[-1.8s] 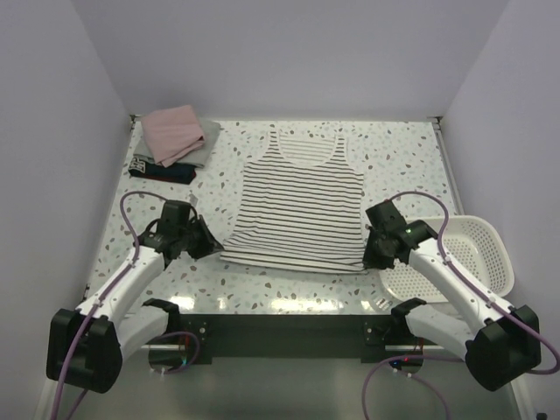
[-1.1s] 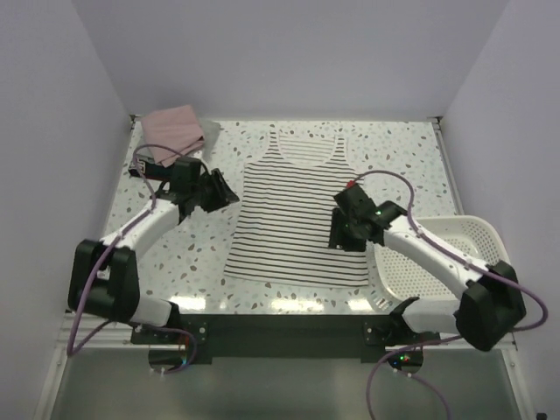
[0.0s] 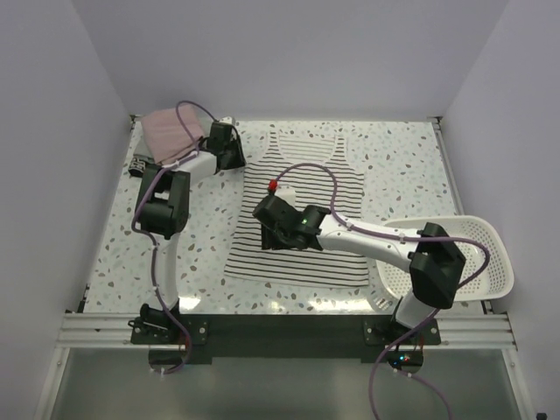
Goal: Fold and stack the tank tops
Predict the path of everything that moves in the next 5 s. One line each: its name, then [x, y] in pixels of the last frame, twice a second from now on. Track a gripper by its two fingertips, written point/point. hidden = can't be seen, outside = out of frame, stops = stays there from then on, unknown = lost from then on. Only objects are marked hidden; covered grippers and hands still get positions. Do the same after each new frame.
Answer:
black-and-white striped tank top: [300, 214] [300, 214] [300, 214] [297, 215] [294, 215] [285, 216] [279, 216] [283, 217] [288, 218] stops
robot's left gripper: [239, 164]/[245, 162] [243, 164]/[250, 163] [244, 165]/[244, 165] [235, 171]/[235, 171] [232, 171]/[232, 171] [225, 172]/[225, 172] [213, 168]/[213, 168] [234, 157]/[234, 157] [249, 166]/[249, 166] [257, 165]/[257, 165] [261, 172]/[261, 172]
robot's right gripper: [265, 242]/[278, 241] [261, 249]/[273, 248] [239, 257]/[251, 255] [221, 281]/[231, 277] [223, 283]/[229, 281] [224, 286]/[224, 286] [216, 286]/[216, 286] [246, 276]/[246, 276] [262, 284]/[262, 284] [264, 283]/[264, 283] [268, 286]/[268, 286]

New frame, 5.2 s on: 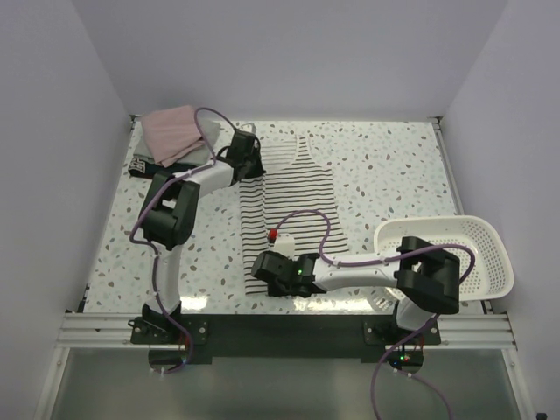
black-and-white striped tank top: [292, 220] [293, 220] [294, 220] [289, 220] [284, 220] [276, 222] [270, 225] stops
robot's left gripper: [263, 171]/[263, 171] [265, 169]/[265, 169] [267, 169]/[271, 169] [260, 158]/[267, 157] [253, 171]/[255, 171] [230, 173]/[232, 173] [234, 139]/[243, 136] [295, 223]/[302, 224] [310, 267]/[317, 270] [319, 287]/[327, 291] [321, 293]/[330, 299]
robot's right gripper: [271, 288]/[271, 288] [272, 290]/[272, 290] [273, 291]/[274, 291] [267, 276]/[276, 274] [255, 282]/[262, 280] [217, 285]/[225, 283] [252, 209]/[263, 209] [321, 182]/[327, 184] [320, 188]/[325, 189] stops

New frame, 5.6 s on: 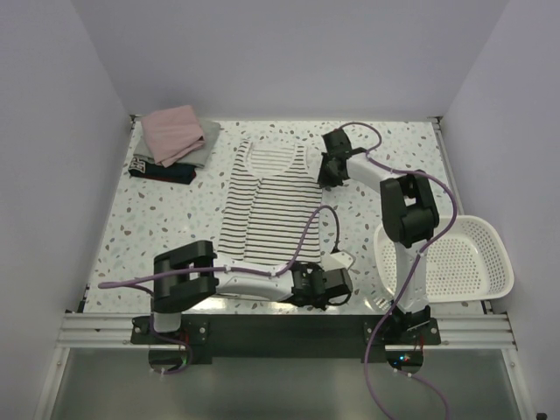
black-and-white striped tank top: [270, 225] [281, 227] [283, 228] [276, 230] [272, 230] [269, 230] [269, 231] [269, 231] [269, 228] [269, 226] [269, 221]
robot's left gripper: [321, 296]/[321, 296] [327, 295]/[328, 295] [309, 296]/[309, 296] [285, 294]/[285, 294] [266, 297]/[266, 297] [260, 299]/[263, 300] [258, 257]/[267, 257] [266, 196]/[271, 196] [271, 182]/[276, 182] [272, 177]/[277, 176] [273, 164]/[276, 164]
robot's right gripper: [322, 185]/[322, 185] [335, 190]/[335, 190] [338, 190]/[338, 190] [306, 169]/[306, 169] [287, 177]/[287, 177] [279, 177]/[283, 178] [281, 175]/[293, 177] [291, 188]/[301, 189] [285, 191]/[294, 193] [281, 184]/[290, 186] [289, 185]/[298, 186]

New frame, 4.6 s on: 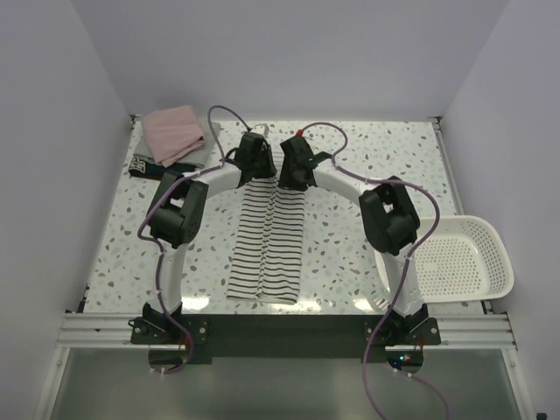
black-and-white striped tank top: [269, 226] [269, 219] [269, 210] [270, 206] [270, 206] [270, 206] [270, 206] [270, 206] [273, 208] stops
robot's left gripper: [271, 171]/[276, 171] [274, 160]/[276, 160] [267, 153]/[270, 152] [265, 140]/[276, 135] [238, 169]/[250, 164] [217, 264]/[231, 258] [225, 267]/[234, 262] [232, 268]/[240, 265] [244, 280]/[251, 276] [255, 287]/[255, 287] [254, 313]/[254, 313]
robot's right gripper: [283, 185]/[291, 187] [289, 181]/[299, 182] [289, 179]/[297, 180] [291, 165]/[303, 167] [301, 186]/[318, 188] [298, 267]/[315, 267] [292, 274]/[306, 276] [302, 275]/[303, 275] [310, 275]/[310, 275] [307, 279]/[307, 279] [312, 300]/[312, 300]

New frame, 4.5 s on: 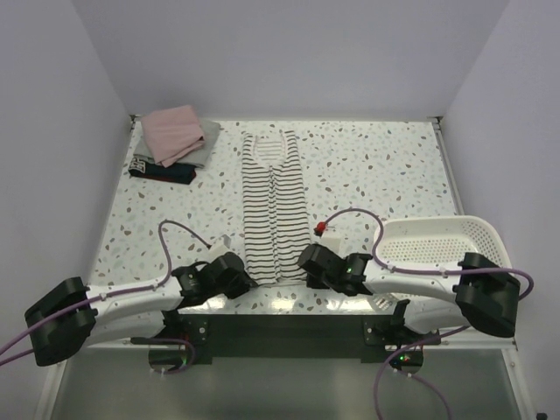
black-and-white striped tank top: [275, 211] [273, 212] [271, 213] [272, 207] [272, 199] [271, 194] [271, 194] [272, 194] [272, 194] [269, 195] [267, 196]
robot's left gripper: [254, 287]/[255, 286] [255, 312]/[255, 312] [253, 276]/[253, 275] [247, 225]/[247, 225] [246, 195]/[246, 195] [243, 190]/[248, 187] [245, 180]/[248, 178] [257, 214]/[257, 214] [257, 214]/[257, 214] [253, 217]/[253, 217] [237, 218]/[248, 213]
robot's right gripper: [308, 278]/[308, 278] [311, 300]/[311, 300] [304, 264]/[304, 264] [295, 219]/[295, 219] [295, 190]/[295, 190] [288, 177]/[299, 178] [288, 183]/[296, 184] [281, 192]/[288, 193] [291, 180]/[302, 181] [300, 179]/[310, 180] [311, 198]/[326, 200]

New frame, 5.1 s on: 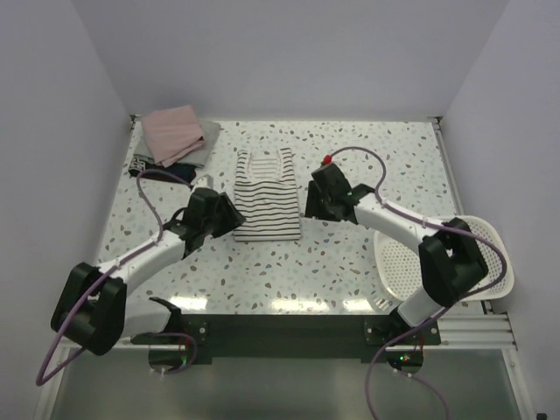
black-and-white striped tank top: [267, 196] [267, 196] [267, 196] [267, 199] [268, 222] [275, 230] [276, 219] [280, 198] stops
robot's left gripper: [232, 225]/[244, 219] [231, 247]/[242, 240] [233, 241]/[240, 235] [237, 238]/[238, 237] [240, 268]/[240, 268] [240, 245]/[240, 245] [241, 206]/[241, 206] [250, 163]/[258, 157] [241, 155]/[247, 150] [265, 209]/[265, 209] [262, 204]/[266, 202]
robot's right gripper: [307, 214]/[323, 216] [298, 231]/[312, 235] [296, 233]/[307, 239] [297, 235]/[298, 236] [304, 263]/[304, 263] [306, 254]/[306, 254] [309, 213]/[309, 213] [307, 170]/[319, 173] [299, 177]/[314, 177] [288, 203]/[299, 202] [291, 210]/[303, 210]

